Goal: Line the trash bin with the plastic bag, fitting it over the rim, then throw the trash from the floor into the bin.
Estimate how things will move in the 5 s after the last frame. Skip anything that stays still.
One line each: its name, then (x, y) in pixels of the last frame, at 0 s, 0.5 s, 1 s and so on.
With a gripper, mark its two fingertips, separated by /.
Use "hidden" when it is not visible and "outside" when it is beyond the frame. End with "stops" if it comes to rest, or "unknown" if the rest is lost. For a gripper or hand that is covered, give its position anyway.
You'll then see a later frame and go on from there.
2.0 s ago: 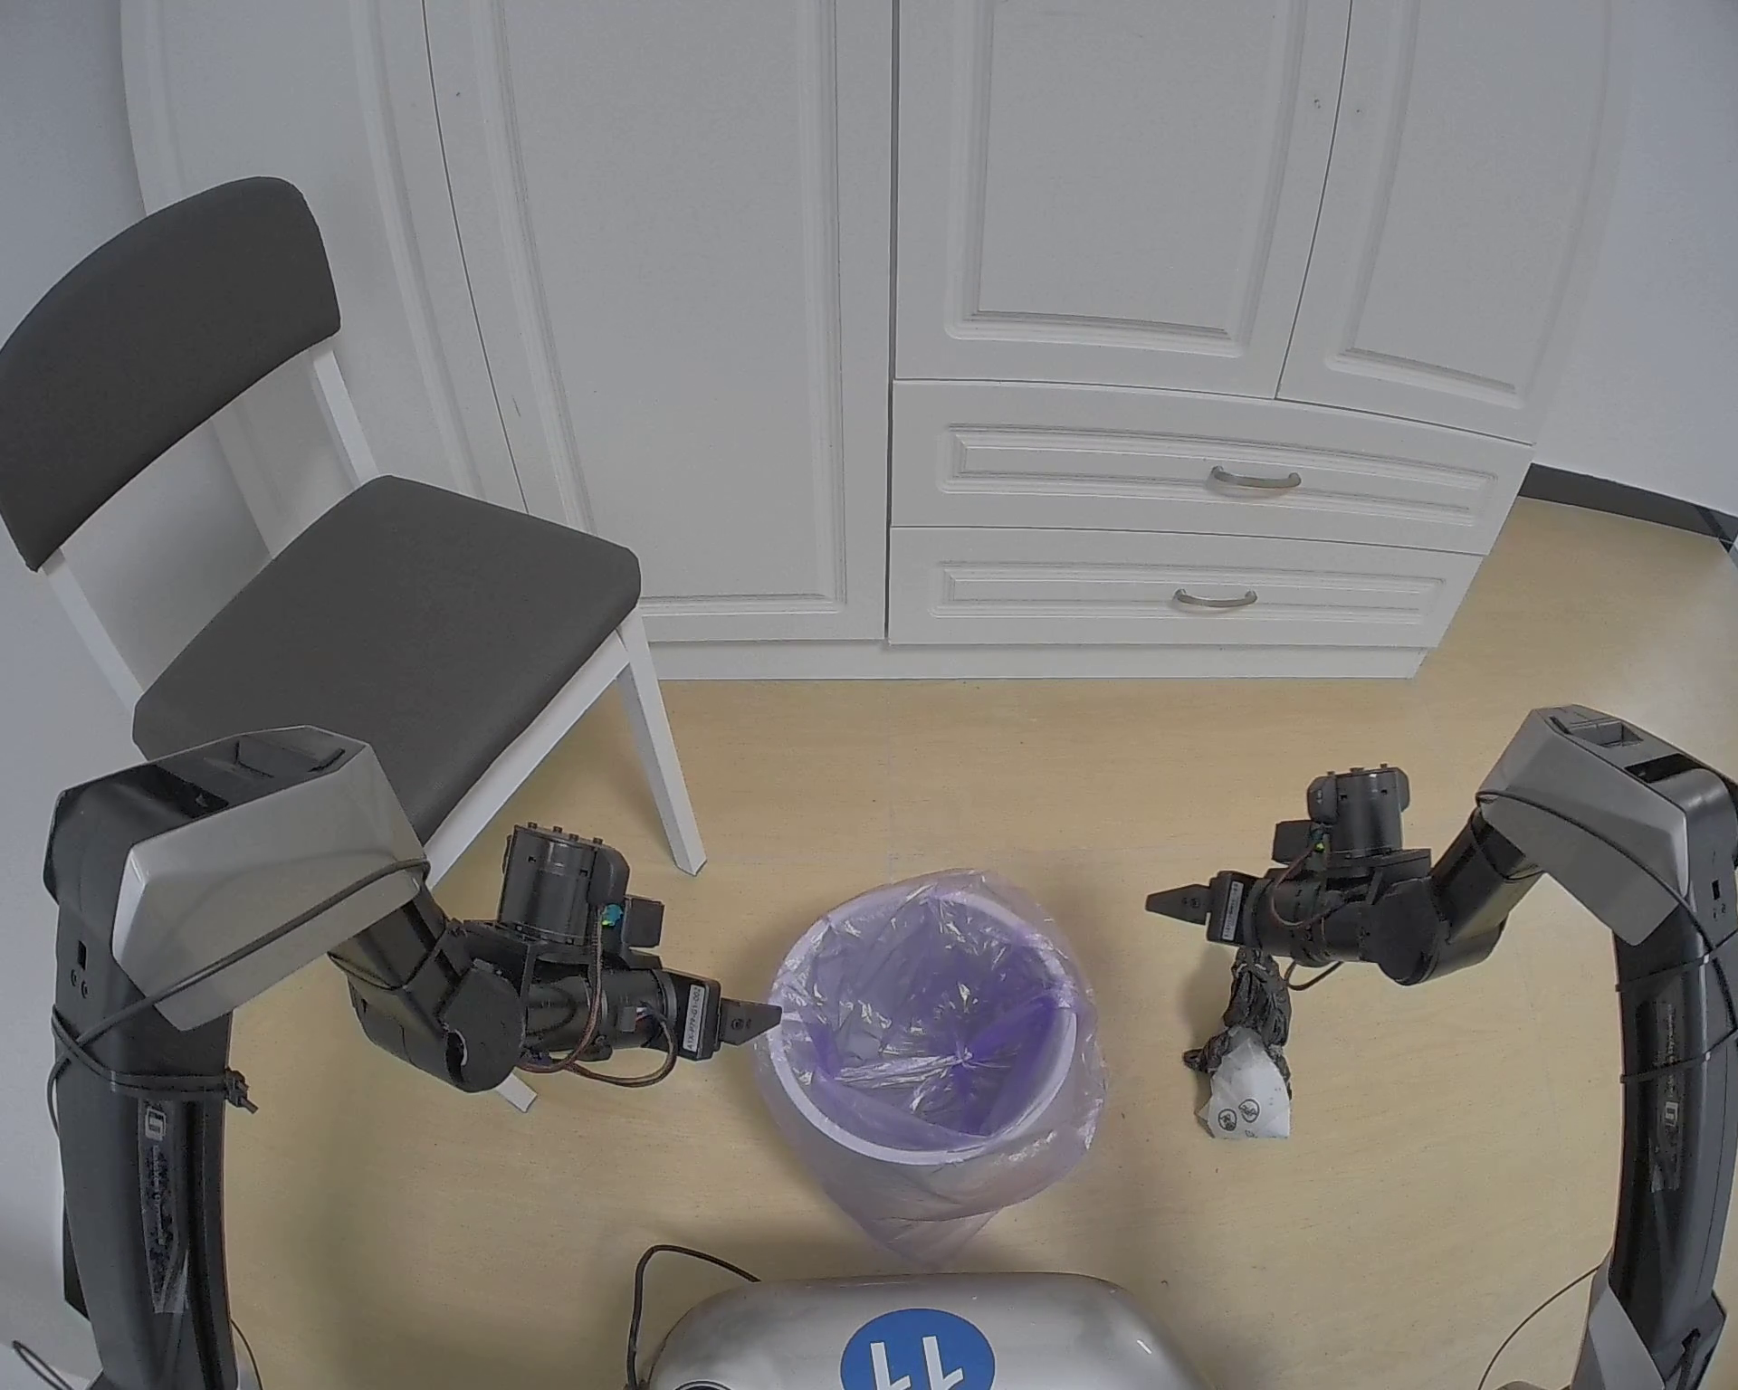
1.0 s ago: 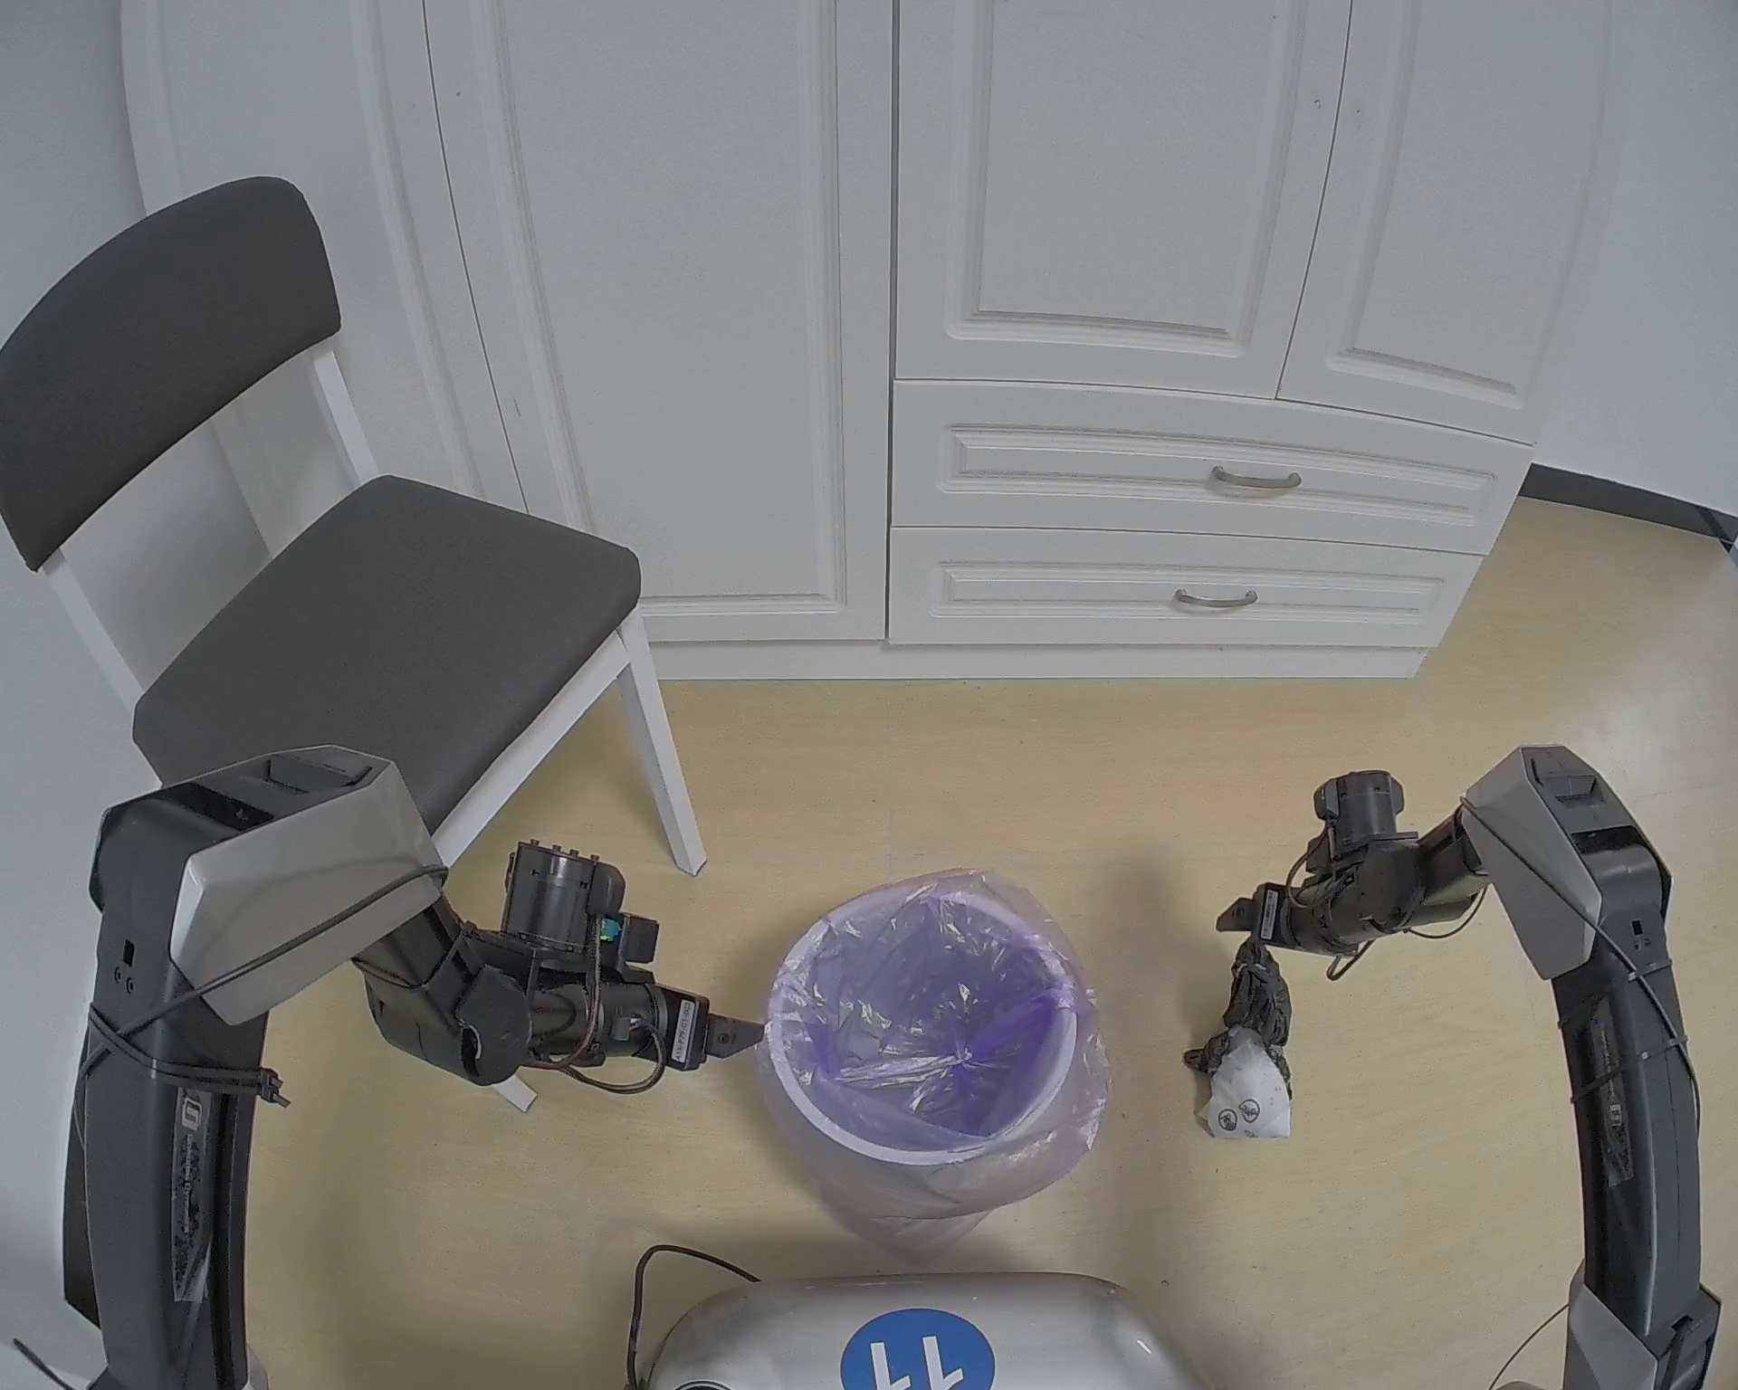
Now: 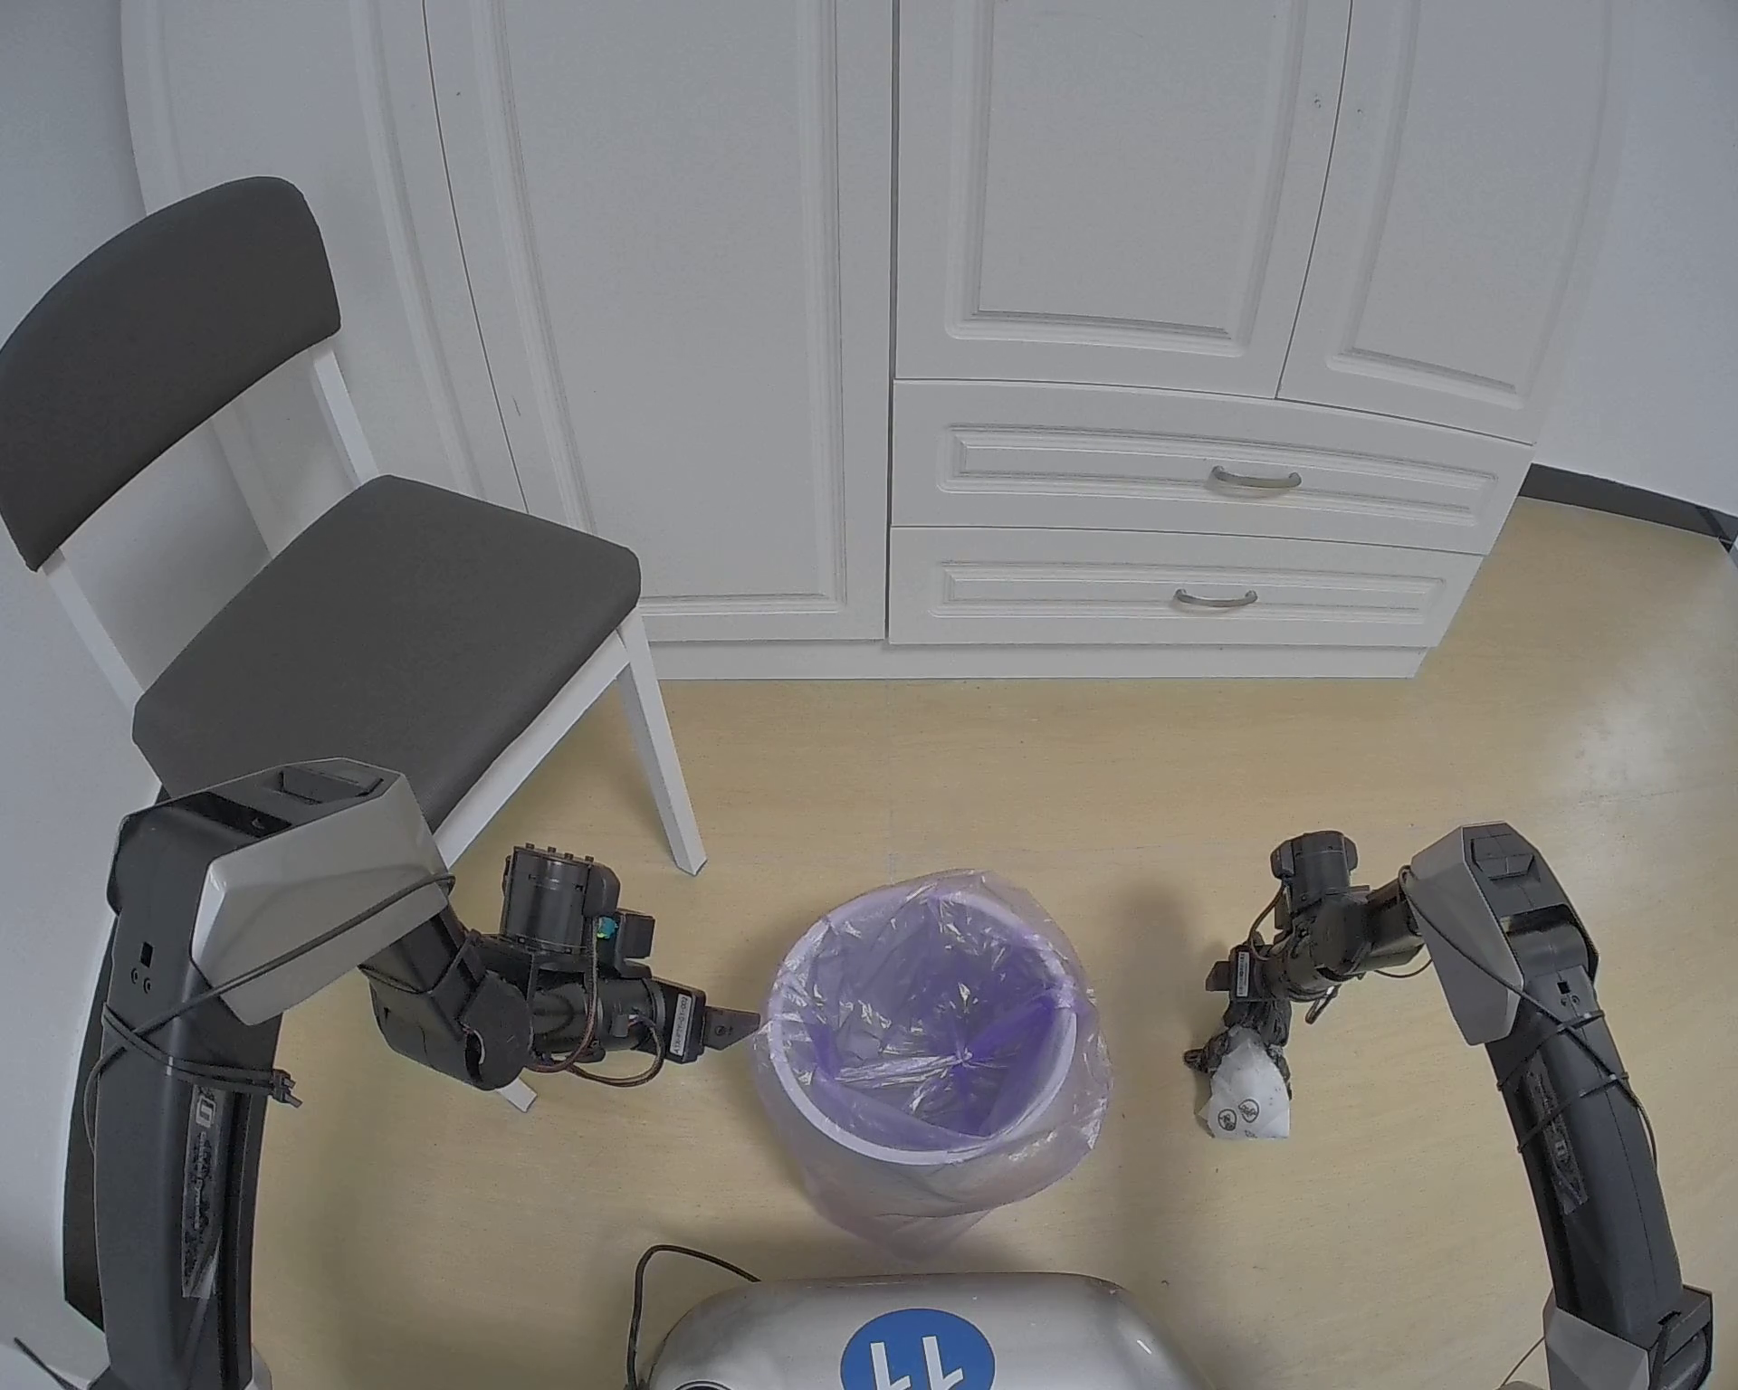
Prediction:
black and white trash bundle: (1246, 1048) (1246, 1048) (1180, 910) (1113, 772) (1053, 736) (1005, 851) (956, 966) (936, 1010) (935, 1005) (933, 1008) (930, 1038)
robot's left gripper: (655, 988)/(754, 1017) (660, 981)/(760, 1012) (654, 964)/(756, 996) (633, 871)/(744, 922) (549, 691)/(683, 761) (486, 625)/(621, 685) (473, 626)/(604, 680) (480, 638)/(609, 692) stops
robot's right gripper: (1214, 986)/(1297, 986) (1252, 1000)/(1259, 1000) (1263, 920)/(1268, 920) (1263, 717)/(1268, 717) (1003, 725)/(1011, 723) (914, 898)/(920, 897) (972, 946)/(977, 945) (964, 1007)/(968, 1006) (971, 1042)/(975, 1041) (958, 959)/(962, 958) (958, 1009)/(962, 1008)

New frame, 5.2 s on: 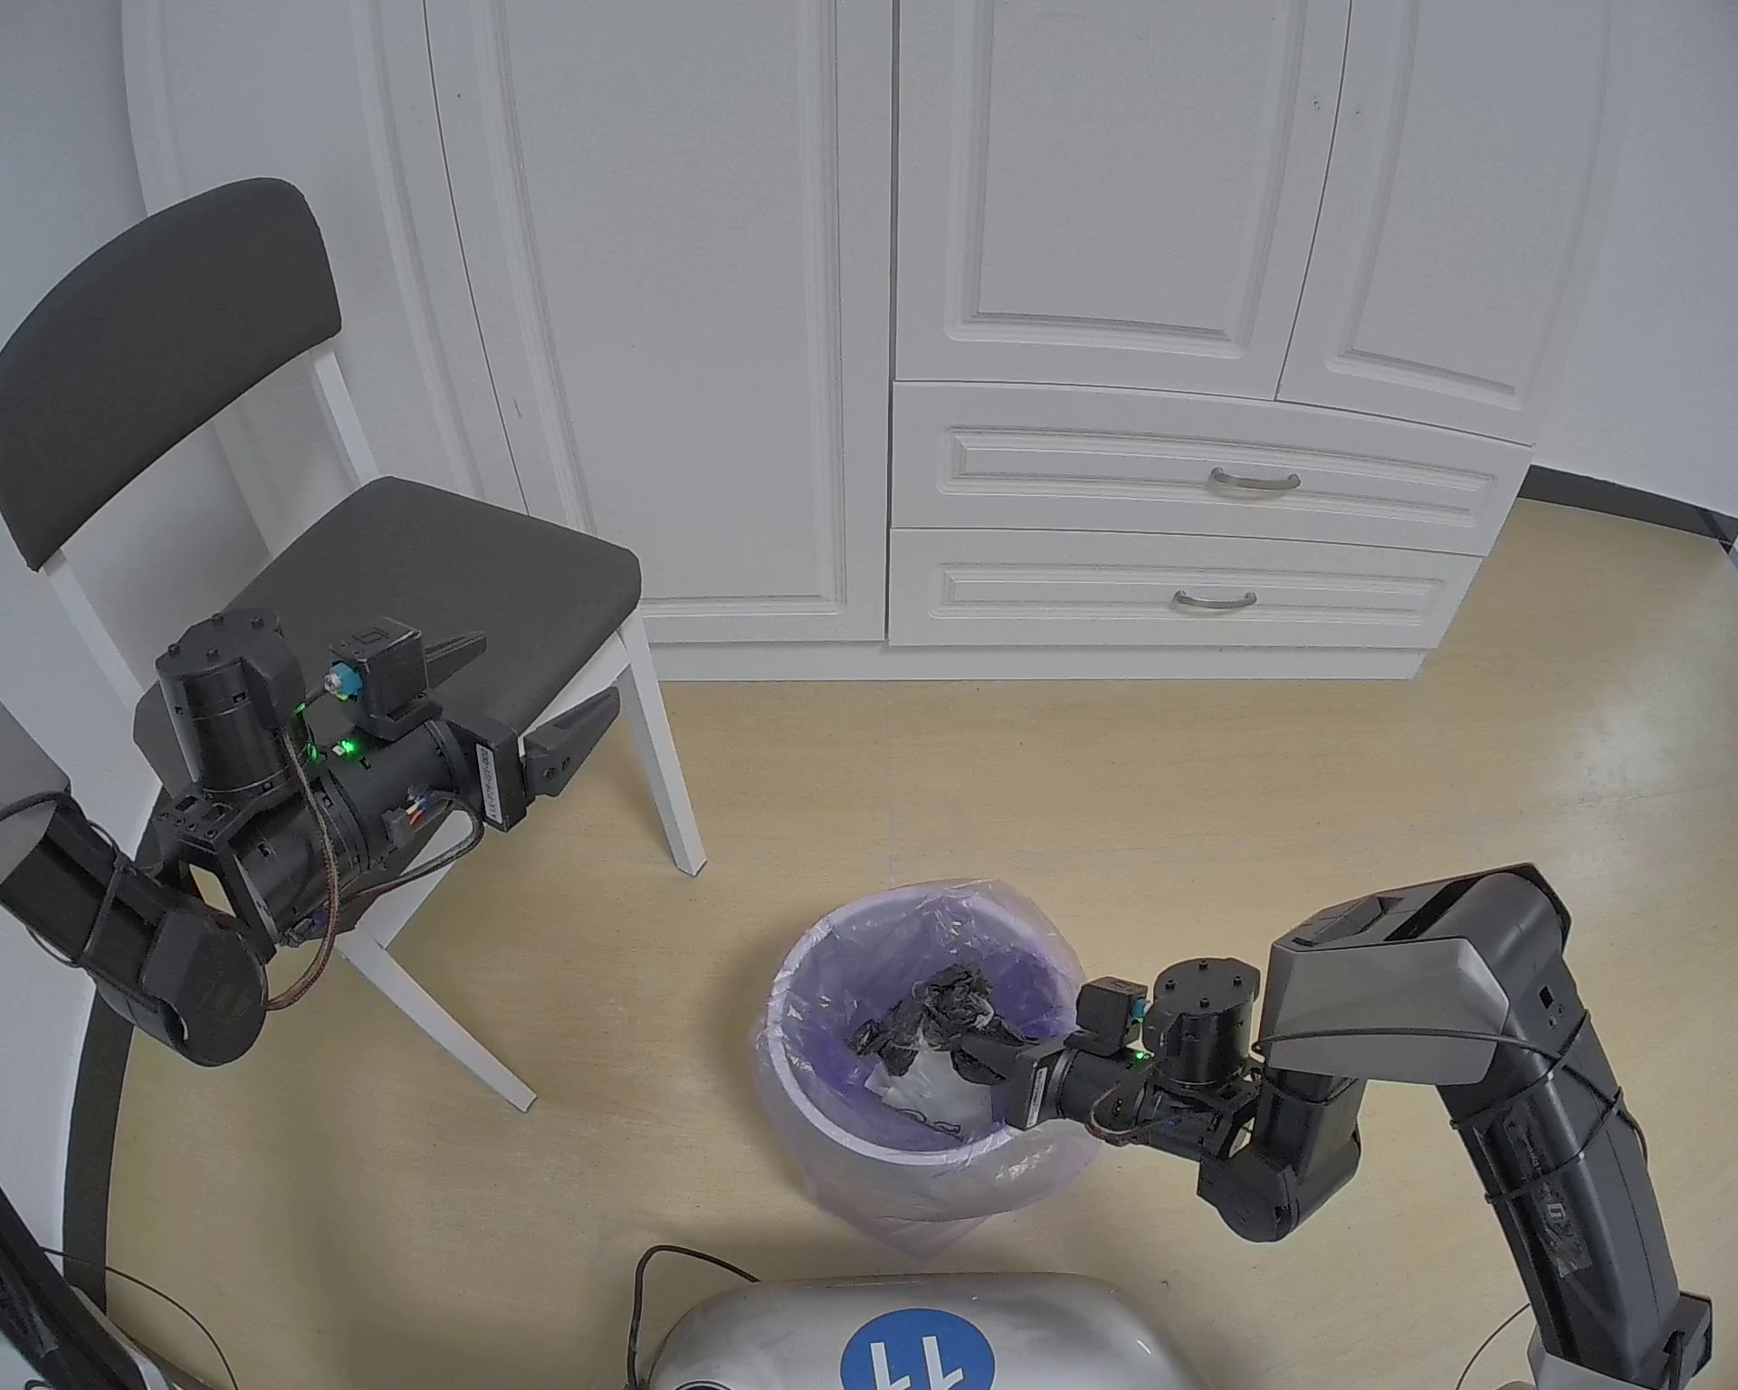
white trash bin: (918, 1048) (918, 1048) (918, 1045) (918, 1038) (918, 1034) (918, 1034) (918, 1034) (912, 1028) (910, 1013) stops
translucent purple plastic bag: (926, 1062) (926, 1060) (925, 1056) (920, 1049) (916, 1045) (918, 1045) (918, 1045) (912, 1040) (906, 1026) stops
black and white trash bundle: (929, 1051) (936, 1035) (928, 1024) (915, 1015) (915, 1018) (915, 1018) (915, 1018) (907, 1012) (900, 997) stops
robot's left gripper: (481, 643)/(609, 694) (481, 642)/(609, 693) (482, 635)/(610, 687) (482, 633)/(611, 684) (487, 646)/(615, 703) (486, 666)/(615, 724) (475, 656)/(605, 711) (459, 652)/(586, 701) (460, 660)/(586, 709) (502, 685)/(630, 741) (616, 869)/(727, 927)
robot's right gripper: (966, 1040)/(970, 1039) (968, 1009)/(973, 1008) (954, 1020)/(978, 1012) (922, 1035)/(1007, 1009) (953, 992)/(1044, 947) (1124, 1017)/(1212, 953) (1111, 1030)/(1199, 986) (1060, 981)/(1151, 957) (1058, 959)/(1147, 941) (1045, 1008)/(1131, 994) (1053, 984)/(1134, 971)

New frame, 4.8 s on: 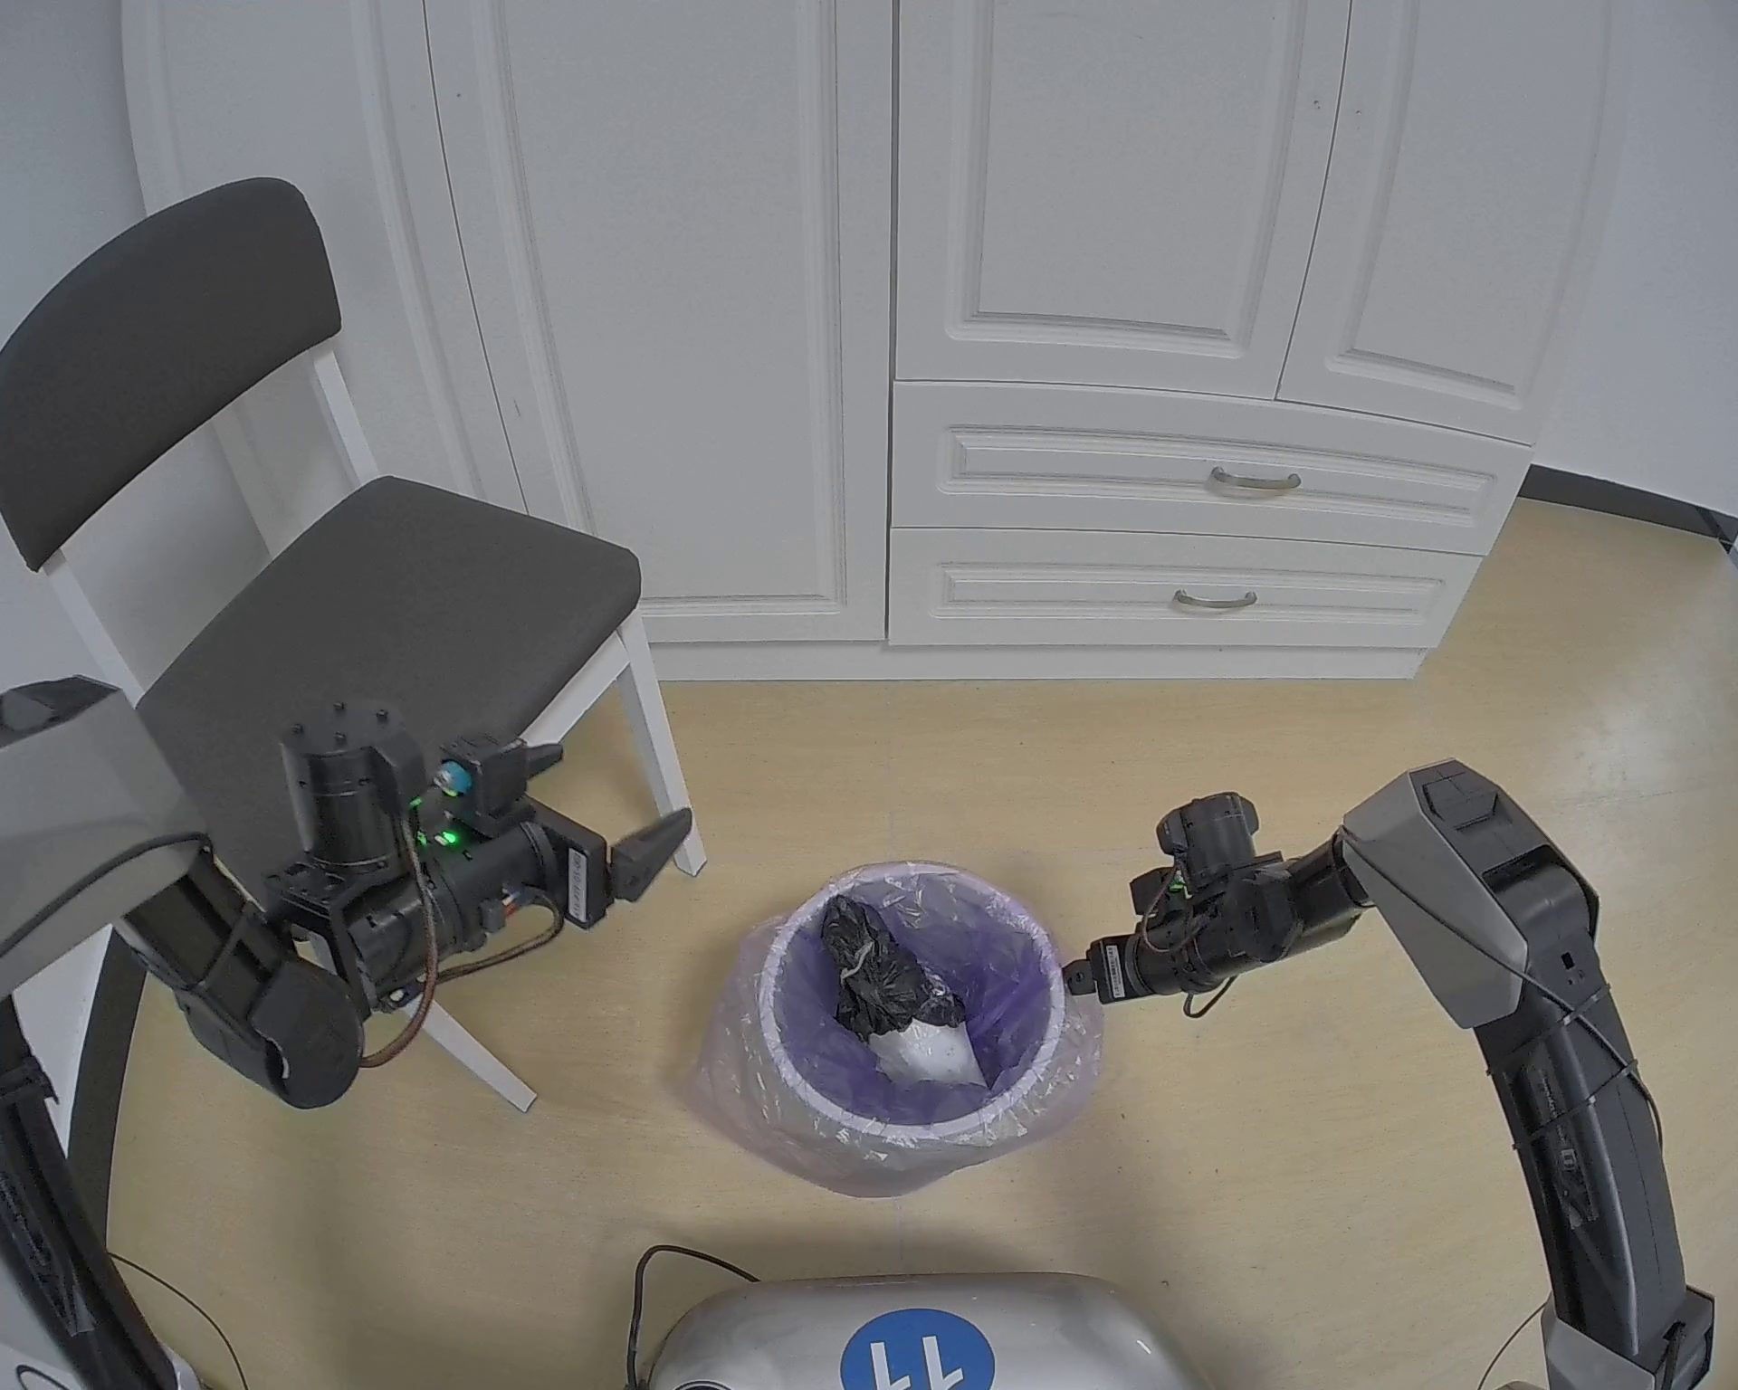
robot's left gripper: (562, 756)/(685, 816) (655, 966)/(755, 1012) (653, 955)/(747, 988) (662, 945)/(756, 969) (624, 963)/(724, 996) (618, 888)/(729, 927) (616, 686)/(740, 722) (409, 377)/(559, 377) outside/(107, 76) outside outside
robot's right gripper: (1046, 992)/(1129, 980) (1064, 974)/(1145, 968) (1064, 954)/(1144, 952) (1064, 952)/(1145, 954) (1090, 949)/(1173, 939) (1163, 833)/(1251, 828) (1187, 647)/(1285, 653) (1413, 396)/(1517, 431) (1714, 246)/outside outside outside

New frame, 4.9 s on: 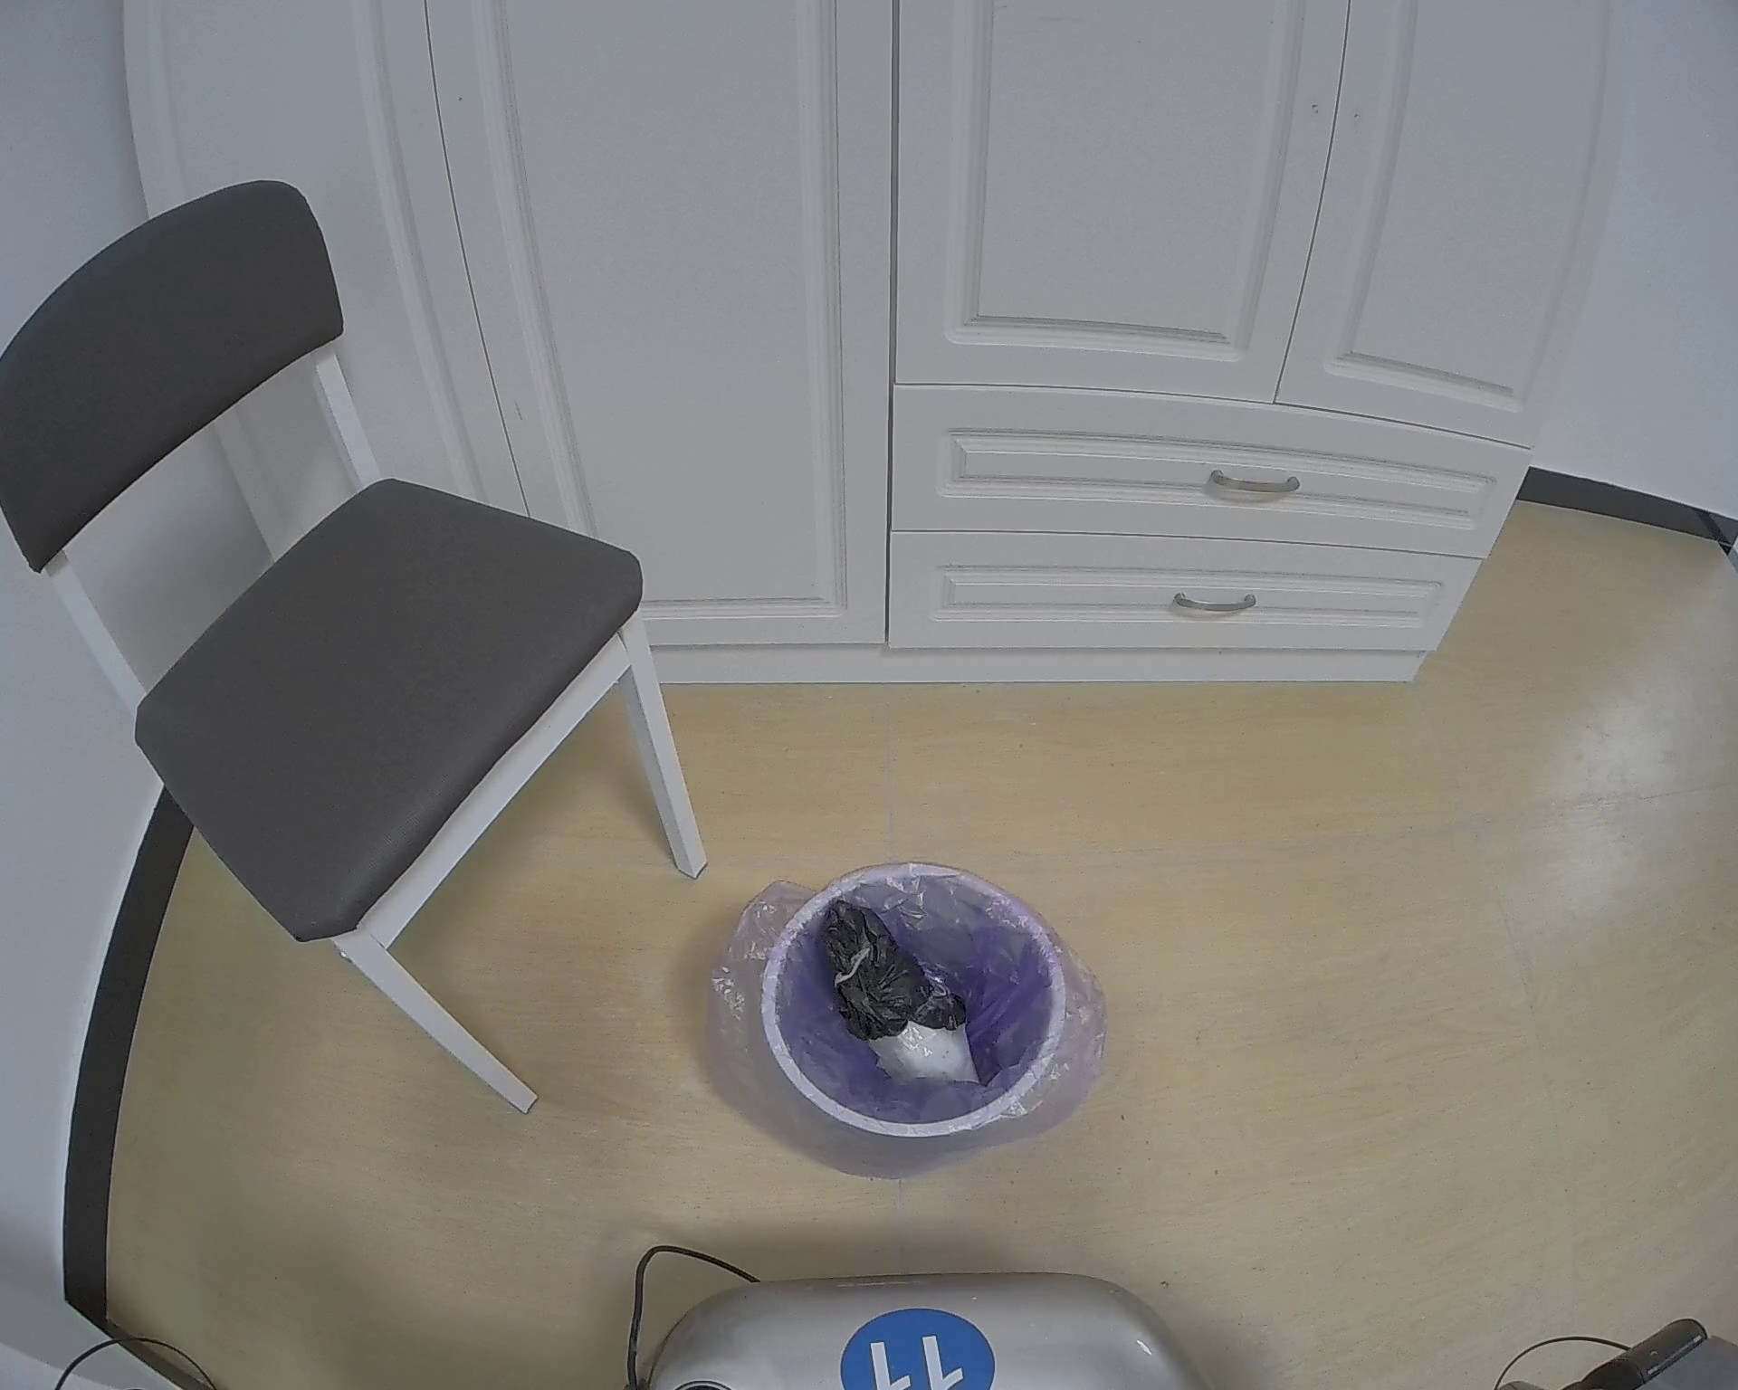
robot's left gripper: outside outside outside outside outside (23, 1123)/(155, 1193) (49, 1147)/(179, 1213) (82, 1177)/(210, 1241) (76, 1168)/(202, 1233) stops
robot's right gripper: outside outside outside outside outside outside outside (1668, 1130)/outside (1607, 1196)/(1713, 1102) (1609, 1192)/(1706, 1125) (1613, 1187)/(1706, 1125)

